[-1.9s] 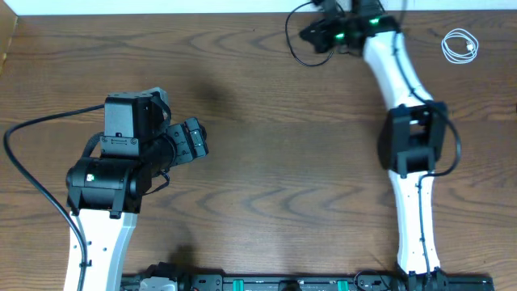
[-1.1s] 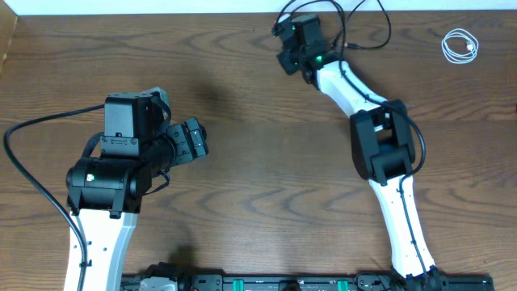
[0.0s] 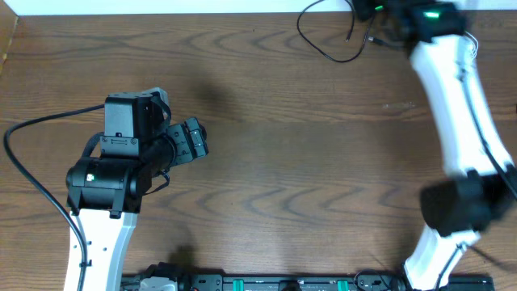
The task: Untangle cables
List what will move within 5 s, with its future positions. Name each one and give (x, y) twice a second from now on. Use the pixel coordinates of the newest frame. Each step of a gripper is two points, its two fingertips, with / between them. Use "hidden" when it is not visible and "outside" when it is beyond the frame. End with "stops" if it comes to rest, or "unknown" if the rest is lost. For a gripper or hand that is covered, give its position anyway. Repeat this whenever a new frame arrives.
robot's right gripper: outside outside (437, 113)/(447, 111) (459, 184)/(496, 180) (481, 271)/outside (484, 276)/outside (435, 148)/(514, 134) (421, 132)/(487, 120) (419, 143)/(485, 131) (422, 149)/(475, 153) (408, 156)/(456, 161)

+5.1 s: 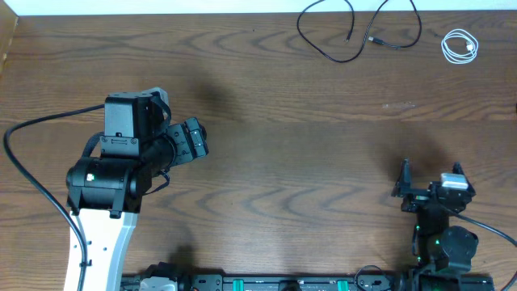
robot's left gripper: (165, 141)/(204, 131) (165, 141)/(204, 131) (165, 141)/(204, 131) (153, 144)/(194, 135) (143, 172)/(183, 165) (152, 172)/(189, 166) (155, 166)/(192, 163) (158, 164)/(197, 165) stops
robot's right gripper: (405, 159)/(453, 164) (405, 160)/(453, 164) (405, 160)/(453, 164) (405, 160)/(453, 164) (405, 160)/(453, 164) (405, 160)/(453, 164) (405, 160)/(453, 164) (405, 160)/(453, 164) (405, 160)/(453, 164) (405, 160)/(453, 164) (383, 163)/(430, 159)

